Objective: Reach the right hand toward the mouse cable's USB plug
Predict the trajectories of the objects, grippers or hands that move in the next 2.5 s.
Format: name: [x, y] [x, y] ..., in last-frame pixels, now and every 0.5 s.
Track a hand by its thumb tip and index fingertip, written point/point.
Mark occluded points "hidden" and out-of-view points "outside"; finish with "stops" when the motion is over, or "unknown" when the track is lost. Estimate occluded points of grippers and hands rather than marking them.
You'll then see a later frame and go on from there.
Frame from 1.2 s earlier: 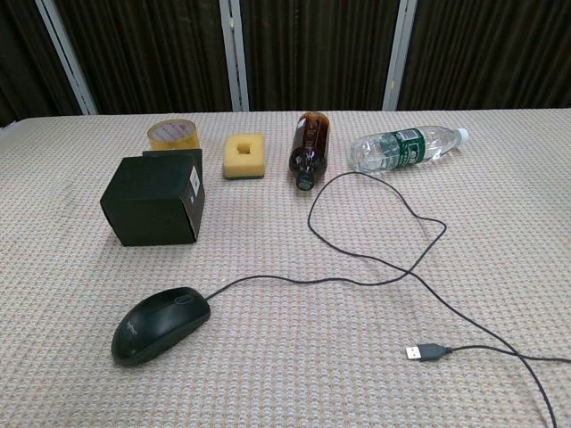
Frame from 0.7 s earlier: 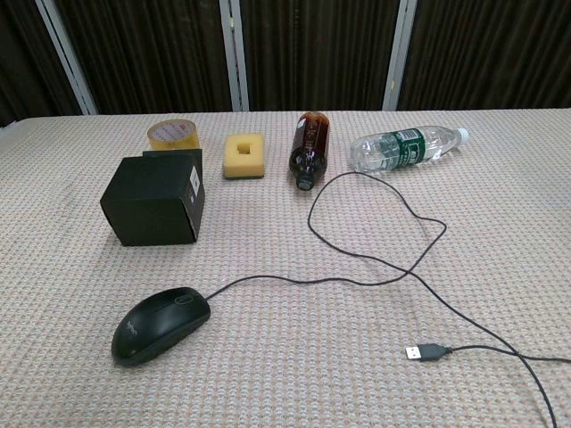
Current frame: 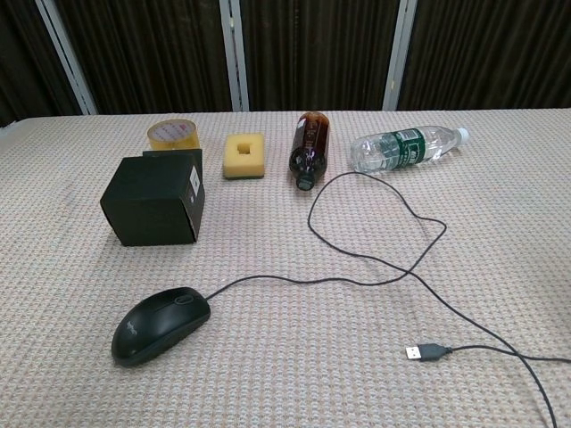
right robot hand: outside [507, 292]/[477, 230] [418, 350]/[403, 296] [411, 355]/[405, 320] [426, 359]/[422, 333] [434, 359]/[433, 337]

